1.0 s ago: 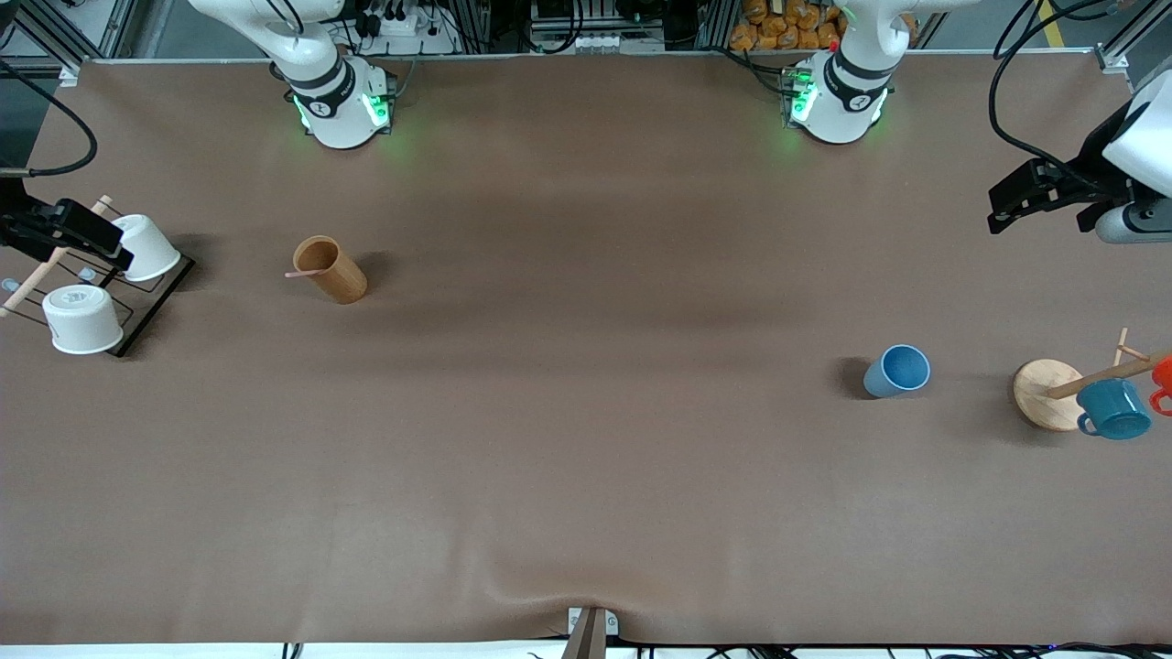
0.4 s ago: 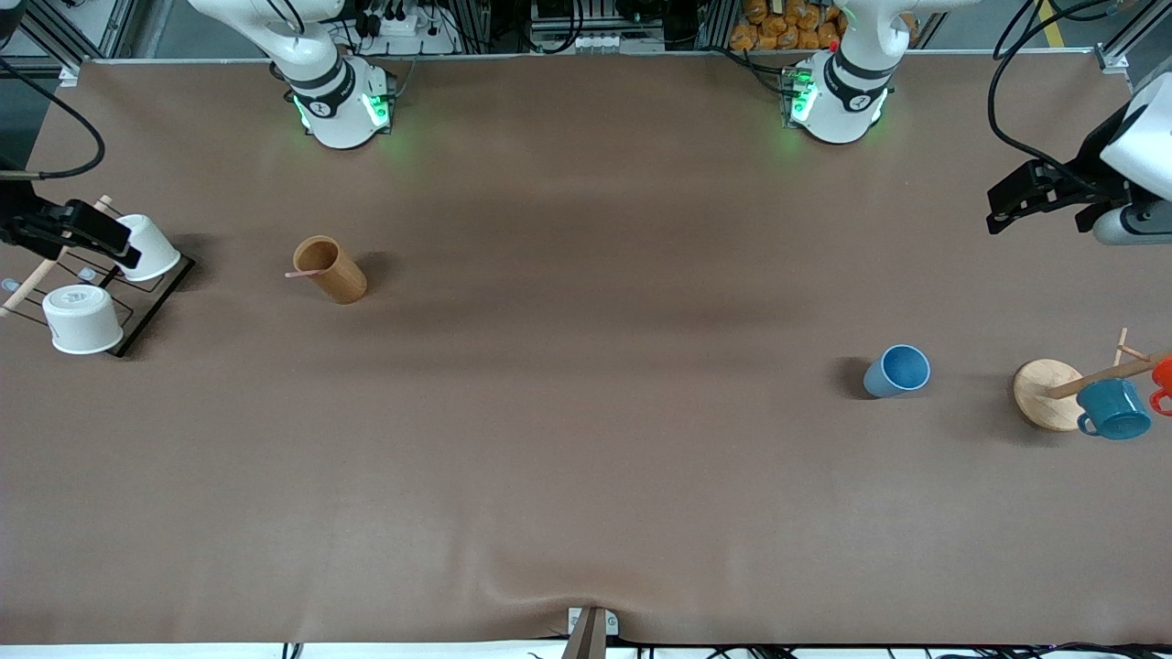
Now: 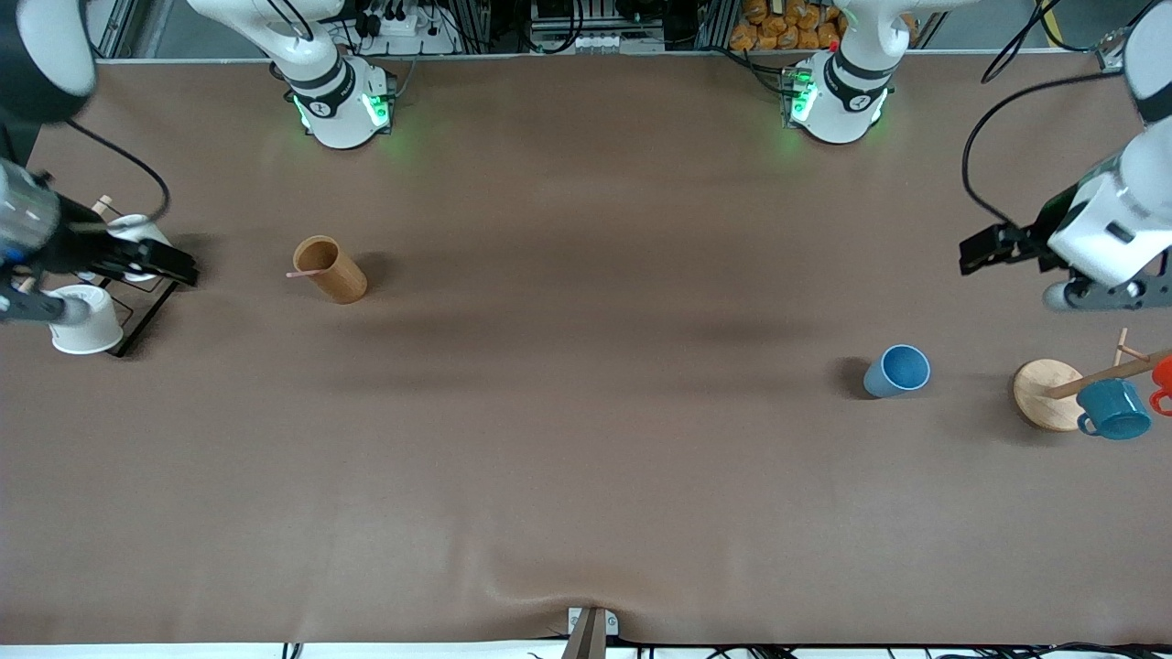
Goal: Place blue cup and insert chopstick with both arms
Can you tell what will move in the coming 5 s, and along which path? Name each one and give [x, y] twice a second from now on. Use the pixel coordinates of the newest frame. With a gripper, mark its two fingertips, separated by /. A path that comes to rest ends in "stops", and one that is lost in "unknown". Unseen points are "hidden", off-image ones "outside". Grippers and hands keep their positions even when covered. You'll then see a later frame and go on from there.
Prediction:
blue cup: [897, 372] [897, 372] [897, 372] [897, 372] [897, 372] [865, 360] [832, 347] [749, 323] [654, 297] [614, 298] [588, 300]
pink chopstick: [317, 273] [317, 273] [317, 273] [317, 273] [317, 273] [304, 267] [291, 261] [301, 269] [373, 286] [437, 298] [460, 298]
robot's left gripper: [965, 268]/[1037, 265] [935, 312]/[999, 309] [927, 343]/[984, 337] [920, 361]/[972, 355] [906, 369]/[948, 364] [911, 369]/[926, 367] [890, 359]/[892, 359] [765, 321]/[768, 321] [664, 289]/[667, 289] [627, 289]/[630, 289] [605, 294]/[610, 293]
robot's right gripper: [125, 274]/[192, 279] [205, 290]/[263, 295] [260, 279]/[302, 283] [285, 272]/[307, 274] [293, 272]/[298, 272] [269, 251]/[274, 252] [235, 232]/[241, 232] [253, 250]/[259, 250] [330, 275]/[335, 277] [398, 290]/[402, 294] [420, 288]/[424, 291]

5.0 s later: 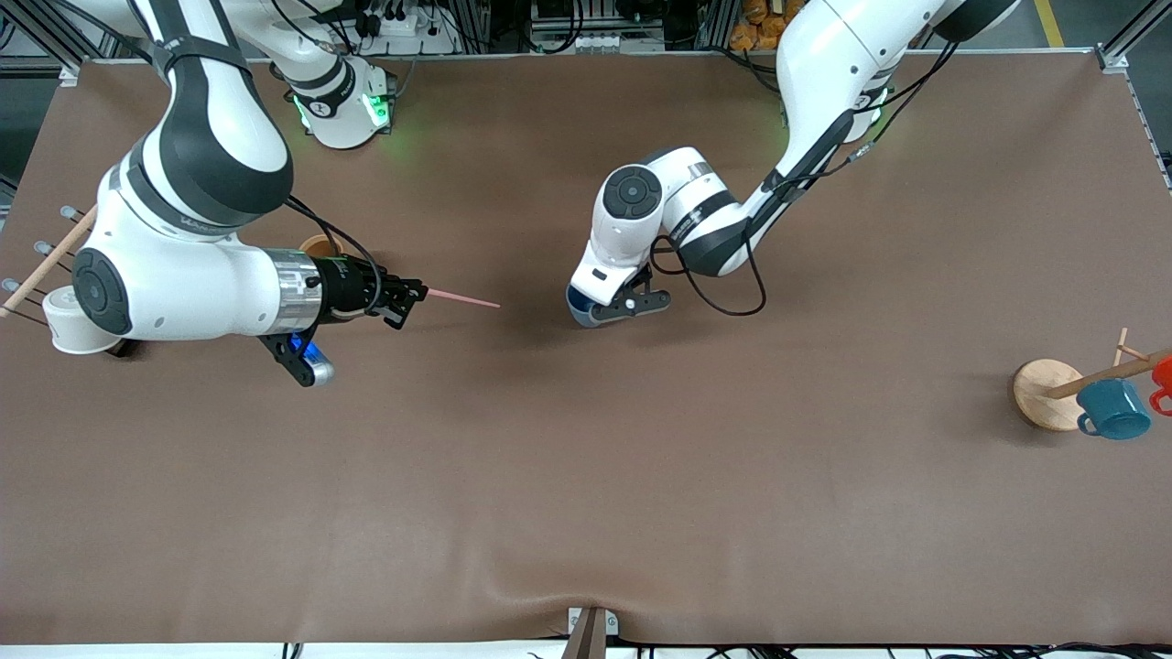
pink chopstick: [460, 298] [475, 292] [522, 292] [566, 293] stops
robot's left gripper: [605, 294]/[610, 293] [592, 312]/[630, 303] [636, 322]/[690, 304] [695, 338]/[754, 316] [760, 334]/[824, 314] [860, 317]/[930, 307] [944, 279]/[1021, 277] [975, 250]/[1050, 248] [971, 228]/[1046, 227] [968, 215]/[1044, 215] [973, 215]/[1049, 215]
robot's right gripper: [420, 288]/[424, 291] [430, 284]/[434, 288] [490, 282]/[493, 286] [539, 275]/[542, 279] [515, 265]/[536, 291] [329, 273]/[366, 316] [179, 287]/[237, 298] [131, 250]/[195, 253] [111, 237]/[180, 237] [95, 252]/[166, 253] [85, 259]/[156, 260]

